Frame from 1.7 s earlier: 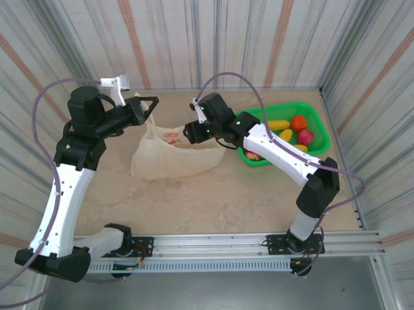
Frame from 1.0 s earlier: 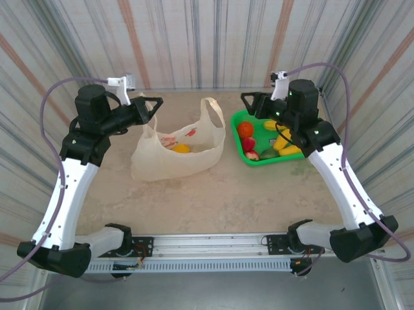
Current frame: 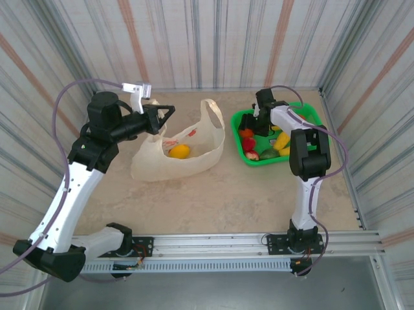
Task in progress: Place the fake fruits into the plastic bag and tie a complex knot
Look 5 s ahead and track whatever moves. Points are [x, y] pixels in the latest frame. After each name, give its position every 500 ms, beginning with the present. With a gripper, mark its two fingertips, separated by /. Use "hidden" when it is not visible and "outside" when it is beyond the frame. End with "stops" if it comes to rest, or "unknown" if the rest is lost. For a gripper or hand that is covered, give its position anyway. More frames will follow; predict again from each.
orange fruit: [246, 130] [254, 122] [249, 114] [224, 116] [198, 133] [192, 144] [197, 151] stops
robot's right gripper: [240, 128]/[255, 133] [244, 130]/[257, 134] [252, 105]/[266, 106] [206, 134]/[217, 124] [184, 140]/[197, 132] [184, 151]/[200, 140] [187, 133]/[200, 124] [228, 109]/[240, 104] [249, 127]/[265, 132] [247, 139]/[263, 143] [246, 138]/[258, 141]

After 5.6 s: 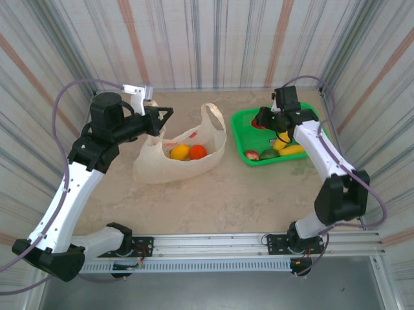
red strawberry-like fruit: [260, 122] [229, 130] [192, 135] hidden hidden hidden hidden hidden hidden hidden hidden
long yellow fruit: [283, 139] hidden [283, 139] [283, 139] [283, 139] hidden [283, 139] [283, 139] [283, 136] [284, 131] [276, 116]
robot's right gripper: [256, 119]/[269, 122] [229, 124]/[240, 121] [184, 137]/[197, 129] [179, 151]/[191, 142] [180, 151]/[194, 142] [186, 136]/[199, 127] [247, 106]/[262, 106] [278, 126]/[293, 134] [278, 130]/[292, 138] [277, 137]/[285, 141] [280, 104]/[289, 109]

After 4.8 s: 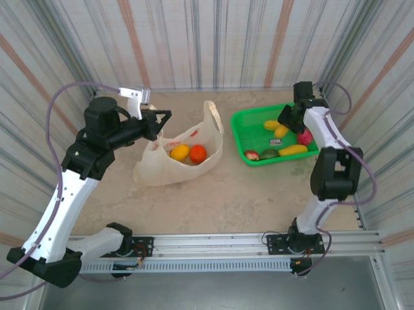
long yellow fruit: [284, 128] [246, 105] [203, 127] [195, 142] [196, 152] [197, 162] stops
long ridged yellow fruit: [277, 125] [277, 125] [277, 125] hidden hidden hidden [277, 125] [277, 125] [277, 125] [277, 126] [281, 111]
robot's right gripper: [280, 121]/[288, 126] [240, 98]/[249, 97] [189, 134]/[196, 126] [182, 139]/[190, 132] [186, 147]/[199, 138] [196, 123]/[208, 114] [263, 106]/[274, 109] [283, 118]/[286, 132] [277, 115]/[279, 129] [275, 122]/[276, 131] [278, 111]/[279, 120]

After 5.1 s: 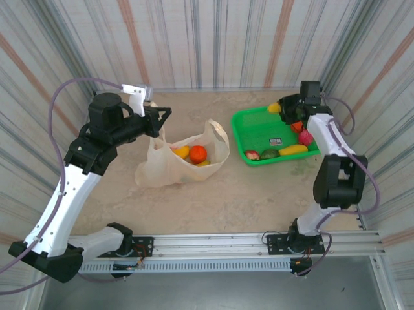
long ridged yellow fruit: [281, 107] [233, 96] [216, 116] [200, 137] [198, 155] [201, 162] stops
orange fruit: [298, 125] hidden hidden [298, 125] [298, 125] [298, 125] [298, 125] [298, 125] [298, 125] [298, 125] [297, 114]
robot's right gripper: [278, 102]/[279, 112] [228, 99]/[234, 97] [188, 155]/[194, 144] [191, 147]/[197, 137] [191, 160]/[200, 145] [188, 139]/[197, 125] [236, 105]/[250, 100] [282, 122]/[298, 129] [289, 117]/[309, 123] [289, 125]/[306, 130] [290, 120]/[304, 124]

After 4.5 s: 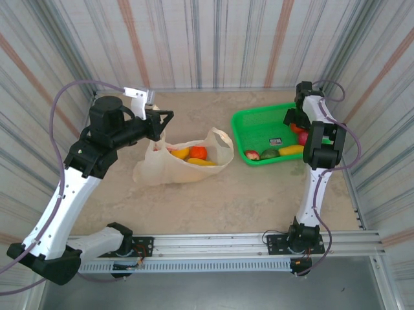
orange fruit: [298, 125] [297, 114] [278, 96] [215, 124] [194, 147] [193, 150] [191, 150] hidden hidden hidden hidden
robot's right gripper: [289, 125]/[306, 130] [290, 119]/[304, 123] [271, 98]/[286, 103] [202, 128]/[215, 118] [186, 159]/[198, 147] [198, 155]/[212, 146] [182, 159]/[199, 149] [183, 154]/[194, 146] [191, 156]/[198, 147] [232, 127]/[240, 121] [257, 122]/[270, 127]

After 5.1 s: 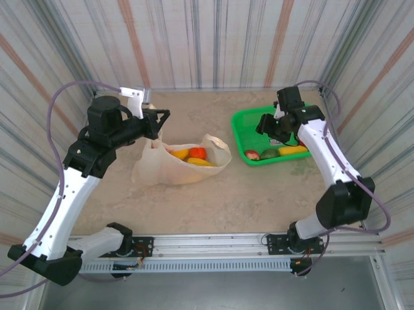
red strawberry-like fruit: [252, 155] [252, 155] [251, 155] [252, 151] [258, 135] [249, 112] [202, 125] [199, 142] [196, 153] [193, 160] [190, 166]
robot's right gripper: [257, 130]/[271, 135] [254, 144]/[268, 149] [246, 151]/[262, 156] [244, 150]/[256, 155] [253, 136]/[265, 142] [250, 104]/[263, 108] [191, 139]/[202, 131] [189, 159]/[200, 150] [188, 161]/[200, 154] [180, 165]/[194, 155] [183, 160]/[192, 150]

